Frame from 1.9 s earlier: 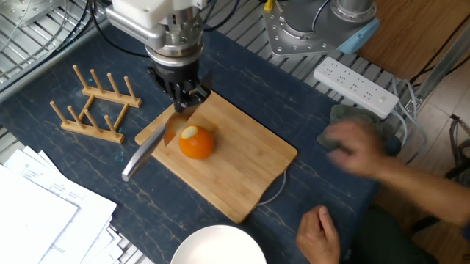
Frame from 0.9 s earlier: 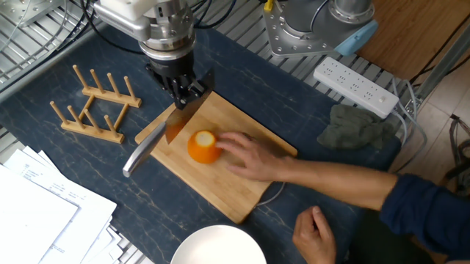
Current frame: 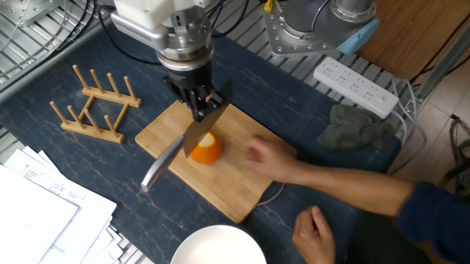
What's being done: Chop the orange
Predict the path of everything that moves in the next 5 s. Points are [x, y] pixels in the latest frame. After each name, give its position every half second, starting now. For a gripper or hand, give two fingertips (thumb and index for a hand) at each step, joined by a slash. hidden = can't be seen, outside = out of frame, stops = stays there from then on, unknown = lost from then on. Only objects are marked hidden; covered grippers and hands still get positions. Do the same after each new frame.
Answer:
steel kitchen knife: [192, 134] [194, 134] [196, 134] [195, 135] [195, 138] [195, 138] [195, 139] [197, 141] [199, 144] [192, 139] [180, 133]
hand on the right: [245, 163]/[245, 146] [282, 172]/[283, 162] [305, 177]/[307, 172] [307, 175]/[309, 170] [308, 174]/[310, 169] [309, 173]/[310, 169] [309, 173]/[310, 169] [309, 173]/[310, 169] [304, 172]/[304, 165] [276, 164]/[272, 145] [228, 168]/[230, 146]
gripper: [200, 116]/[200, 116] [206, 116]/[206, 116] [205, 117]/[204, 117] [205, 119]/[205, 118] [204, 120]/[204, 120] [204, 121]/[203, 121] [203, 122]/[202, 122] [201, 124]/[201, 123] [197, 123]/[197, 123] [190, 117]/[189, 117] [191, 115]/[190, 115]

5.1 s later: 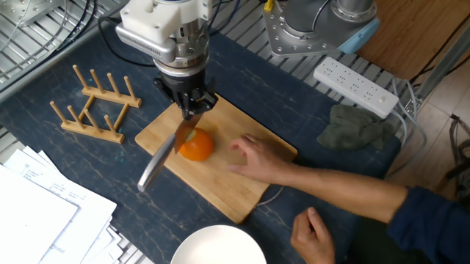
steel kitchen knife: [180, 133] [181, 129] [182, 125] [187, 125] [192, 120] [198, 122] [195, 125] [194, 126] [193, 127] stops
orange: [196, 144] [198, 145] [201, 145] [206, 139] stops
hand on the right: [228, 168]/[230, 146] [214, 165]/[220, 137] [199, 161]/[209, 128] [201, 153]/[217, 124] [199, 154]/[214, 124] [210, 152]/[217, 127] [218, 156]/[214, 136] [215, 153]/[214, 133] [212, 150]/[214, 129] [210, 150]/[211, 129] [207, 149]/[209, 128]
gripper: [191, 115]/[190, 115] [193, 111]/[193, 111] [191, 108]/[190, 108] [193, 108]/[193, 108] [199, 104]/[198, 104] [206, 103]/[206, 103] [204, 107]/[203, 107] [202, 108]/[201, 108] [201, 109]/[201, 109] [200, 109]/[200, 109] [198, 107]/[198, 106]

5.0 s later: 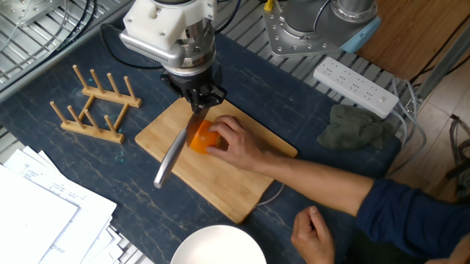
gripper: [199, 107]/[198, 106] [202, 108]/[201, 108] [201, 109]/[201, 109] [200, 112]/[199, 111] [200, 114]/[199, 114] [199, 116]/[198, 116] [199, 116]/[198, 116] [198, 119]/[197, 119] [194, 123]/[193, 123] stops

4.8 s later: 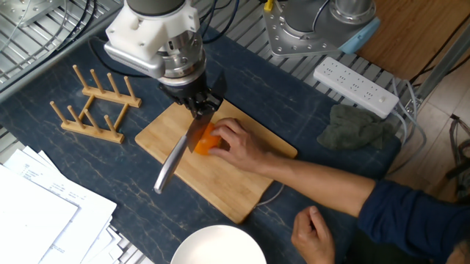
steel kitchen knife: [194, 130] [192, 132] [192, 133] [191, 137] [191, 140] [191, 142] stops
gripper: [194, 121]/[193, 121] [192, 125]/[191, 125] [191, 129]/[191, 128] [192, 133]/[191, 132] [192, 136]/[191, 135] [191, 138]/[191, 138] [191, 140]/[191, 140] [193, 137]/[192, 137] [195, 134]/[195, 133] [196, 130]/[195, 130] [196, 129]/[196, 128]

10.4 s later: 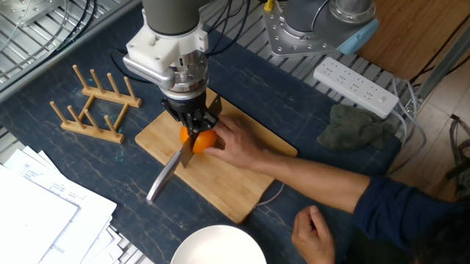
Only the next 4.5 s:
steel kitchen knife: [187, 146] [186, 147] [185, 148] [187, 138] [190, 126] [190, 119] [189, 116] [189, 117] [195, 121] [200, 127]
orange: [198, 137] [202, 136] [206, 135] [207, 135] [208, 136] [210, 136] [210, 139] [204, 145] stops
hand on the right: [205, 150]/[214, 127] [205, 149]/[216, 125] [206, 146]/[219, 124] [209, 147]/[219, 122] [212, 148]/[219, 121] [215, 152]/[220, 123] [217, 155]/[219, 128] [210, 162]/[208, 139] [209, 164]/[207, 144] [209, 164]/[209, 145]
gripper: [194, 135]/[193, 135] [191, 137]/[190, 137] [190, 136]/[190, 136] [195, 123]/[195, 123] [196, 108]/[196, 108] [194, 100]/[193, 100] [195, 100]/[194, 100] [195, 101]/[194, 101] [201, 104]/[200, 104] [205, 110]/[205, 110]

